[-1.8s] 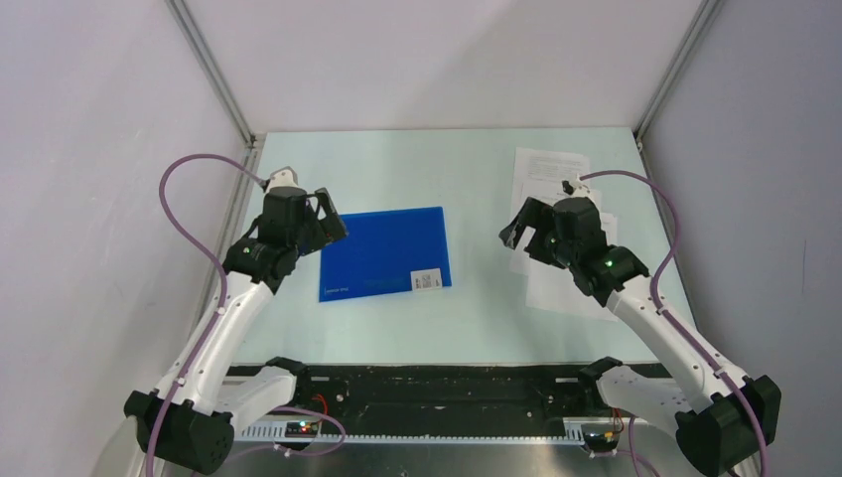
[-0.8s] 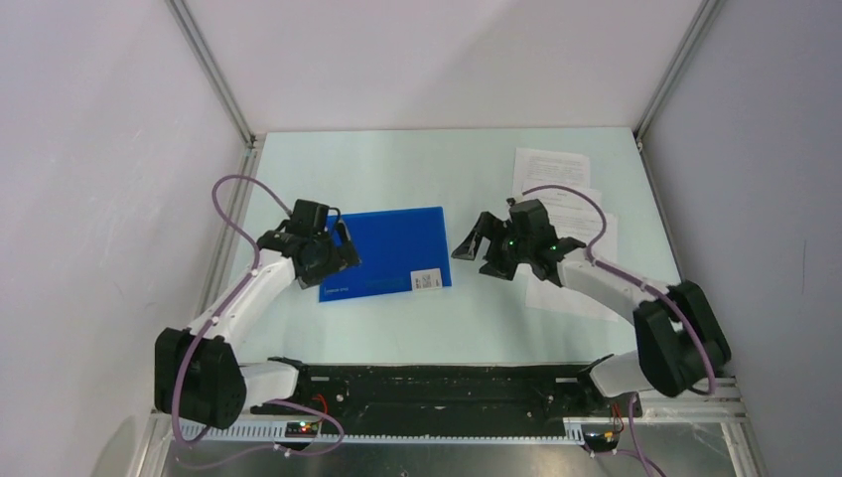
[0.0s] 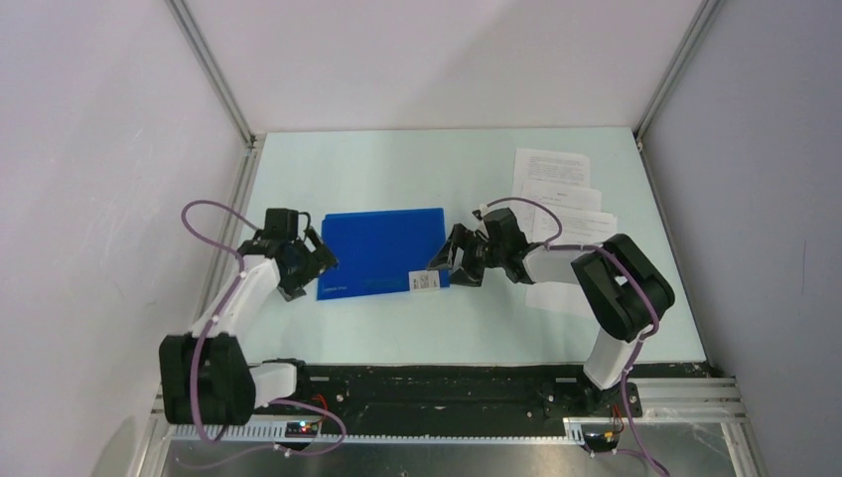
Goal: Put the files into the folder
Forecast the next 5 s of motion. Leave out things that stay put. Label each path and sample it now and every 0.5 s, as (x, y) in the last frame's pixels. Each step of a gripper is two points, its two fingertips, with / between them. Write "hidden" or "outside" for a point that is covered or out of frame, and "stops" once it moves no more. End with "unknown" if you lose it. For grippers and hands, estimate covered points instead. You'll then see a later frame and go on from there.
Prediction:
blue folder: (384, 253) (379, 250) (374, 246) (410, 199) (447, 164) (405, 202) (418, 198) (459, 180) (502, 205) (486, 214) (471, 222)
robot's left gripper: (306, 291)/(335, 268) (315, 286)/(342, 263) (321, 284)/(348, 262) (321, 238)/(350, 218) (307, 211)/(337, 190) (277, 208)/(302, 179) (318, 233)/(340, 204) (317, 229)/(338, 199) (349, 204)/(373, 178) (397, 171)/(426, 149) (413, 195)/(446, 177)
robot's right gripper: (428, 266)/(446, 279) (424, 259)/(437, 273) (416, 257)/(417, 261) (433, 232)/(433, 232) (476, 182)/(476, 182) (437, 258)/(437, 258) (439, 265)/(439, 265) (484, 241)/(484, 241) (476, 252)/(476, 252) (454, 270)/(454, 270) (451, 274)/(451, 274)

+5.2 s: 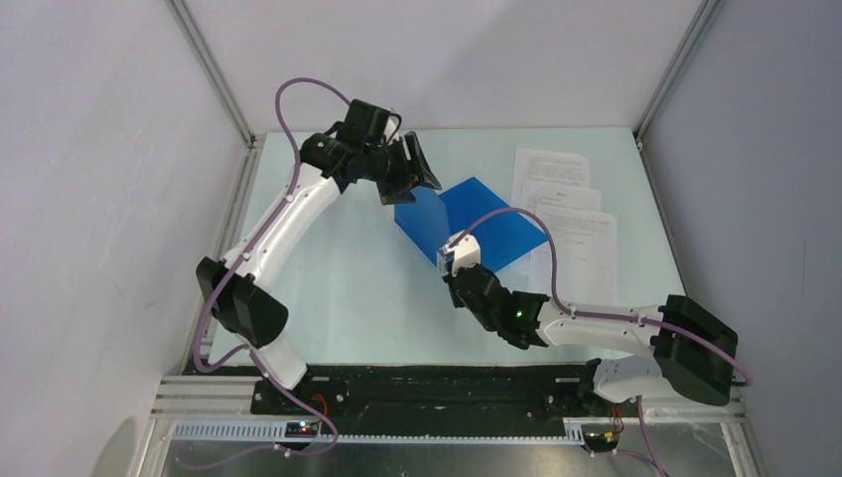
blue folder: (463, 227) (462, 223) (457, 223) (434, 239) (411, 260) (409, 257) (408, 252) (405, 250) (401, 248) (404, 252) (402, 257)
robot's left gripper: (416, 199)/(440, 187) (421, 201)/(421, 201) (403, 215)/(403, 215) (383, 228)/(383, 228) (380, 229)/(380, 229) (370, 229)/(370, 229) (367, 203)/(367, 203) (369, 195)/(369, 195) (366, 205)/(366, 205) (360, 211)/(360, 211) (321, 242)/(356, 225)
robot's right gripper: (451, 274)/(451, 274) (454, 275)/(454, 275) (442, 275)/(478, 261) (461, 263)/(498, 252) (465, 258)/(498, 253) (465, 261)/(495, 271) (462, 274)/(486, 291) (454, 267)/(468, 288) (445, 270)/(445, 270) (450, 264)/(450, 264) (464, 240)/(464, 240)

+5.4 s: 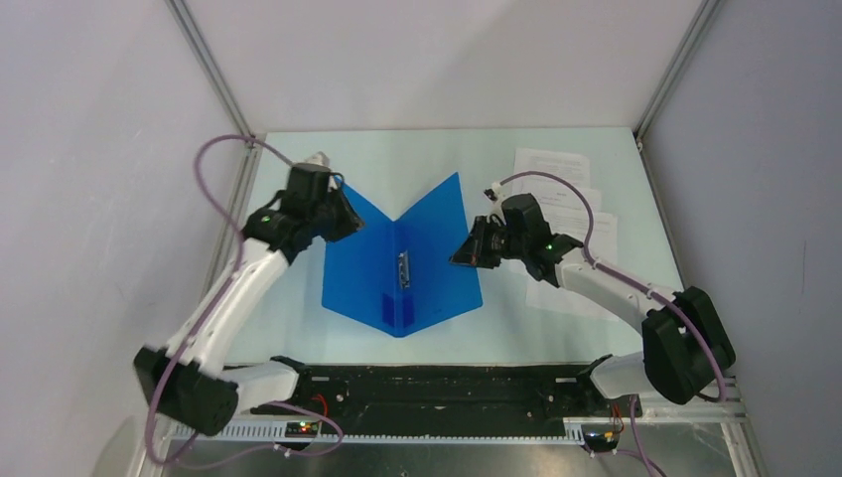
blue folder: (401, 262) (401, 265) (394, 276) (391, 281) (392, 278) (393, 277) (392, 275) (391, 275) (393, 274) (402, 275) (402, 276)
robot's left gripper: (360, 225)/(363, 224) (365, 258)/(365, 258) (370, 275)/(370, 275) (378, 275)/(378, 275) (387, 267)/(387, 267) (384, 260)/(384, 260) (335, 252)/(336, 251) (284, 265)/(318, 246) (294, 268)/(324, 252) (327, 262)/(327, 262) (331, 268)/(331, 268)
robot's right gripper: (451, 260)/(451, 260) (460, 264)/(460, 264) (468, 277)/(468, 277) (469, 273)/(494, 280) (458, 247)/(484, 247) (473, 277)/(474, 277) (473, 284)/(476, 284) (469, 285)/(474, 285) (467, 285)/(472, 285) (466, 285)/(473, 285) (431, 275)/(448, 273)

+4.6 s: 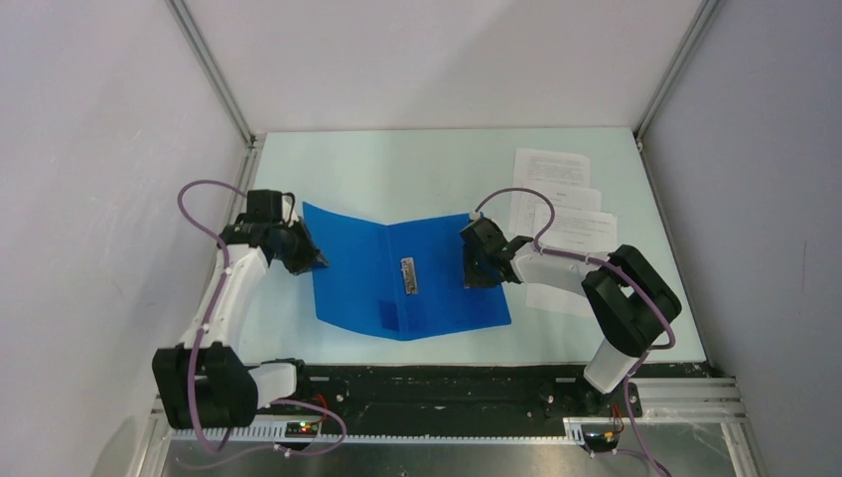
robot's right gripper: (465, 284)/(473, 284) (419, 272)/(434, 270) (410, 297)/(417, 295) (409, 295)/(413, 293) (412, 296)/(414, 296) (409, 293)/(414, 292) (408, 289)/(411, 288) (409, 289)/(410, 289) (408, 287)/(408, 287) (408, 282)/(409, 282) (424, 278)/(427, 278)

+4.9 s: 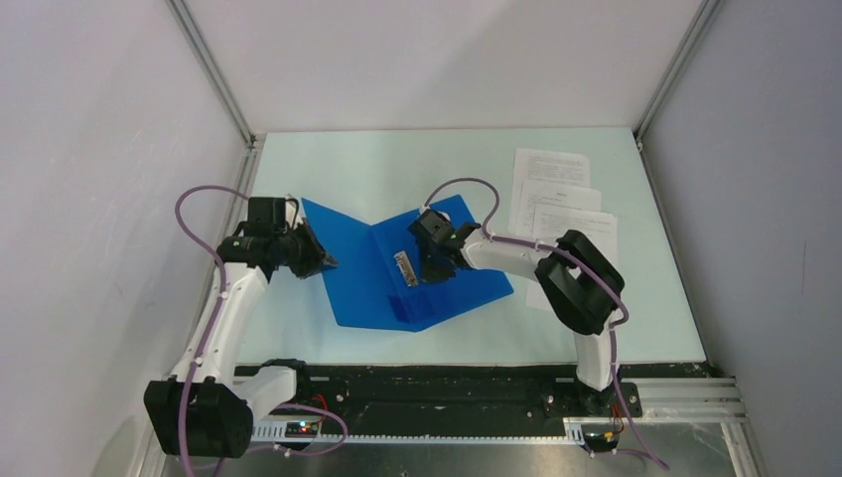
robot's left gripper: (337, 264)/(337, 264) (312, 251)/(339, 238) (280, 199)/(319, 184) (355, 269)/(385, 261) (367, 275)/(392, 269) (379, 258)/(401, 255) (386, 259)/(405, 256) (397, 281)/(404, 280) stops
robot's right gripper: (425, 281)/(427, 281) (466, 240)/(490, 244) (481, 264)/(505, 271) (482, 261)/(505, 269) (478, 262)/(496, 271) (473, 270)/(474, 270) (474, 276)/(474, 276) stops

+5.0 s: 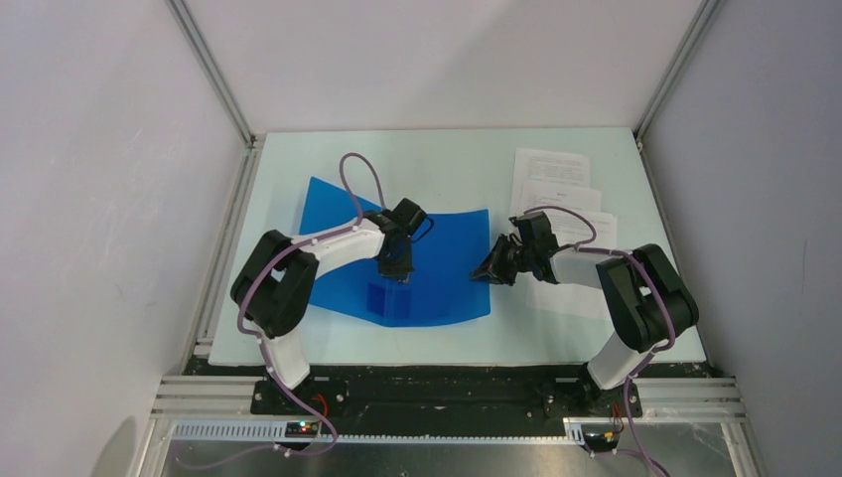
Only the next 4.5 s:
robot's left gripper: (399, 278)/(400, 278) (399, 279)/(401, 279) (400, 280)/(402, 280) (402, 282)/(403, 281) (399, 278)/(401, 278) (386, 275)/(401, 275) (383, 263)/(405, 265) (389, 267)/(405, 269) (384, 274)/(391, 275) (388, 279)/(394, 279)

